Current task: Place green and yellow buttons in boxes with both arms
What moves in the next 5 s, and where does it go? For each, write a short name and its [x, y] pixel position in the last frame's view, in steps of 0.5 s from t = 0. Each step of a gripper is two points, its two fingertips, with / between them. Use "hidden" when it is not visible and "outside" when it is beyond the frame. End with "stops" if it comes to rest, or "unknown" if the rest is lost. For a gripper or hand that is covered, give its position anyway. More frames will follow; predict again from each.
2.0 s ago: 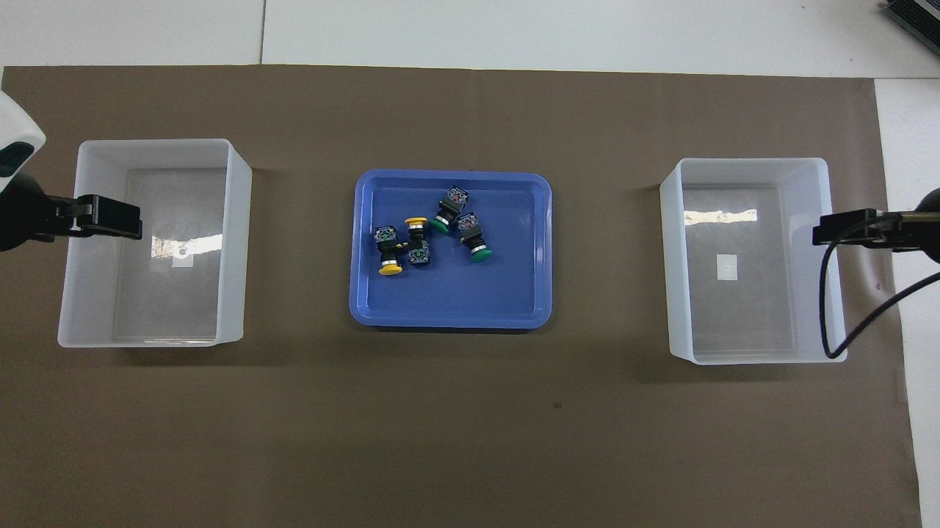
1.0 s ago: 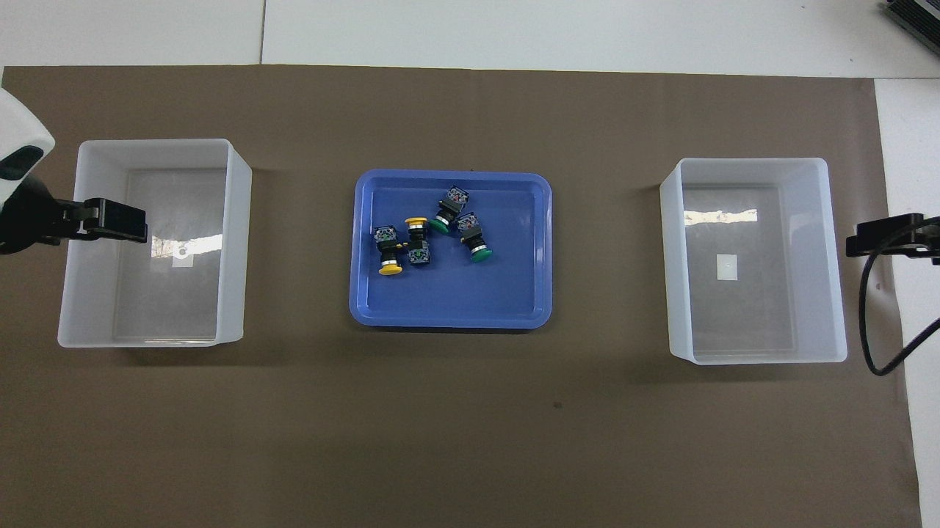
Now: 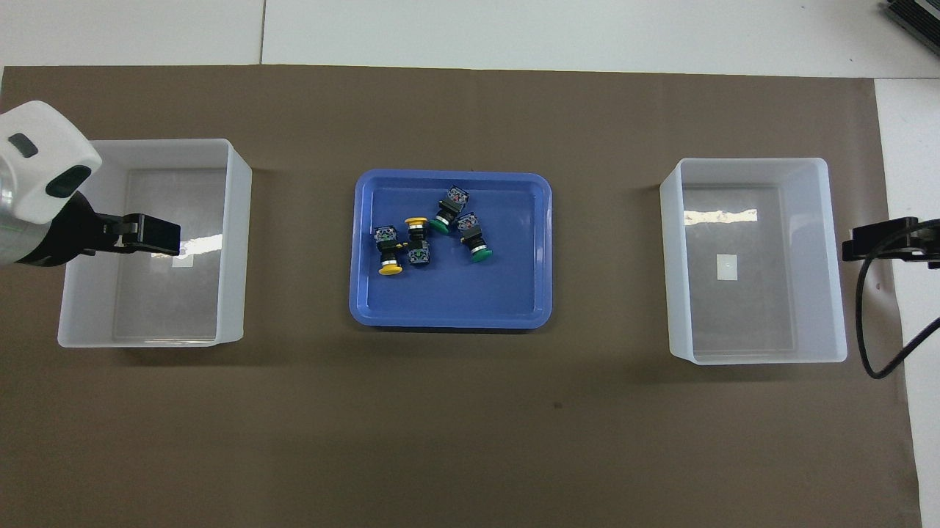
yellow push button: [388, 251] [388, 251] [388, 251] [388, 251] [388, 251] [388, 251] [387, 247] [362, 215] [219, 176] [122, 188] [160, 209]
robot's left gripper: [170, 244]/[91, 245] [296, 240]/[229, 245] [361, 222]/[305, 232] [408, 228]/[358, 239] [402, 228]/[364, 237] [398, 234]/[377, 239] [398, 234]/[377, 239] [370, 198]/[347, 205] [225, 157]/[199, 166] [138, 174]/[112, 179] [176, 195]/[152, 197]
robot's right gripper: [929, 258]/[849, 251] [926, 258]/[846, 251] [925, 258]/[845, 251] [925, 258]/[845, 251] [925, 258]/[845, 251] [925, 258]/[845, 251] [925, 258]/[845, 251] [925, 258]/[845, 251] [925, 260]/[845, 254] [903, 242]/[824, 244] [713, 213]/[644, 218]

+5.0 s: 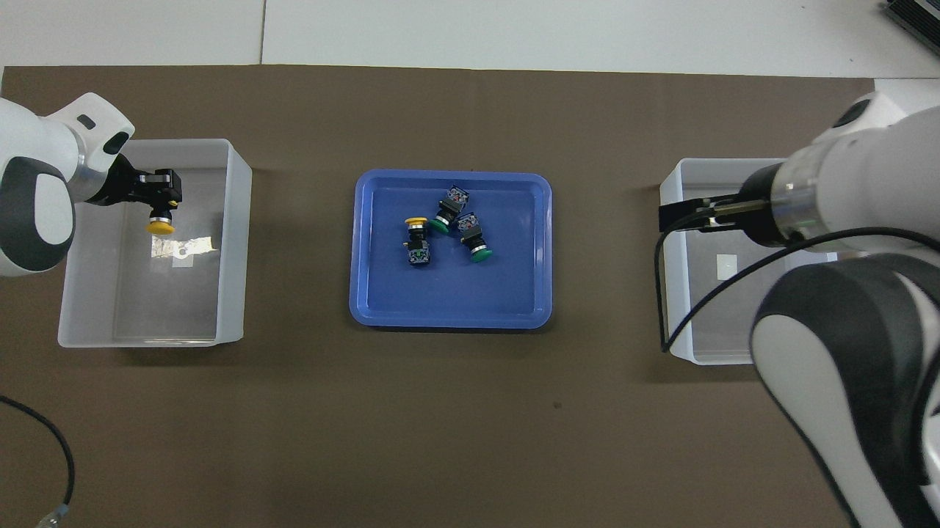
yellow push button: [159, 208] [174, 219] [191, 224] [195, 224] [195, 224] [195, 224] [195, 224] hidden [195, 224] stops
green push button: [473, 238] [473, 238] [473, 238] [472, 238] [476, 236] [582, 212] [716, 215] [745, 246] [736, 251] stops
robot's left gripper: [175, 194]/[152, 196] [191, 206]/[168, 207] [208, 211]/[186, 212] [212, 207]/[175, 208] [182, 173]/[130, 172] [199, 163]/[146, 160] [302, 165]/[251, 170] [392, 206]/[350, 215] [414, 239]/[376, 246] [424, 244]/[390, 252] [434, 252]/[404, 258]
robot's right gripper: [733, 216]/[663, 221] [543, 203]/[487, 212] [498, 219]/[455, 235] [493, 237]/[463, 250] [487, 242]/[472, 249] [591, 216]/[572, 221] [756, 227]/[738, 231] [756, 254]/[739, 258] [770, 245]/[728, 253] [819, 214]/[764, 225] [868, 222]/[802, 224]

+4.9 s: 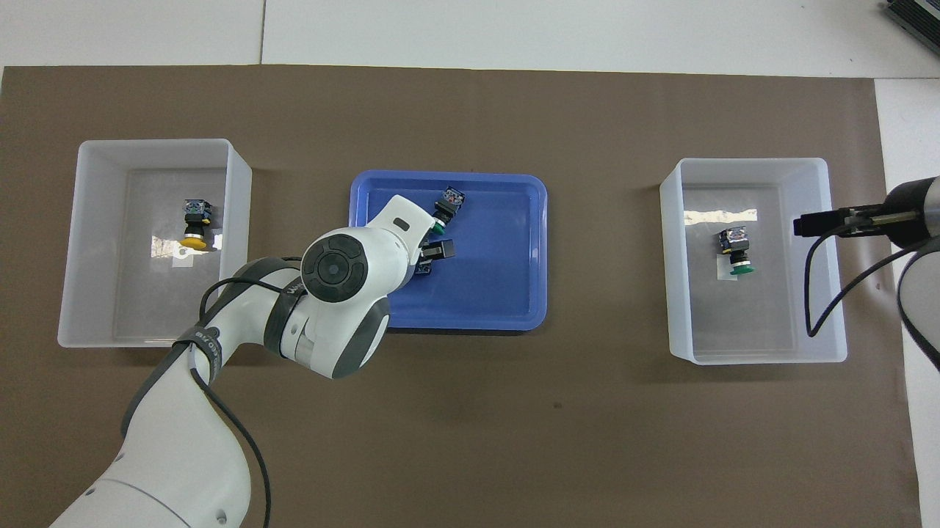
yellow push button: hidden hidden [401, 230] [297, 178] [162, 173] [144, 198] [142, 209] [151, 211] [156, 214] stops
green push button: [445, 210] [445, 210] [445, 210] [445, 210] [445, 210] [445, 210] [445, 210] [445, 210] hidden hidden [643, 198]
robot's left gripper: [430, 249]/[399, 255] [433, 254]/[411, 259] [419, 239]/[397, 245] [316, 168]/[292, 178] [160, 172]/[134, 176] [156, 201]/[131, 202] [155, 212]/[131, 213] [163, 214]/[139, 215] [176, 207]/[127, 208] [133, 181]/[70, 180] [150, 191]/[73, 183]
robot's right gripper: [861, 222]/[798, 227] [906, 226]/[828, 226] [935, 231]/[851, 231] [850, 215]/[768, 211] [619, 198]/[559, 180] [499, 214]/[449, 190] [468, 216]/[420, 196] [463, 222]/[419, 204] [453, 225]/[431, 217] [485, 208]/[464, 200] [672, 202]/[650, 201]

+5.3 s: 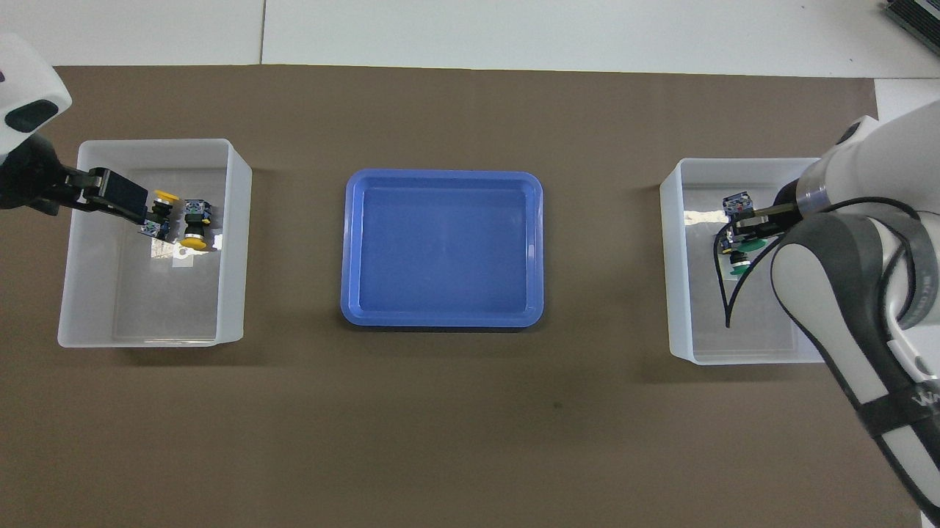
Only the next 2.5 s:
green push button: [745, 223] [731, 260] [718, 268] stops
robot's left gripper: [137, 212]/[54, 204] [160, 229]/[84, 224] [158, 220]/[82, 217] stops
robot's right gripper: [755, 231]/[734, 233] [740, 269]/[720, 273] [780, 235]/[723, 236] [872, 211]/[797, 210] outside/[890, 234] outside/[887, 247]

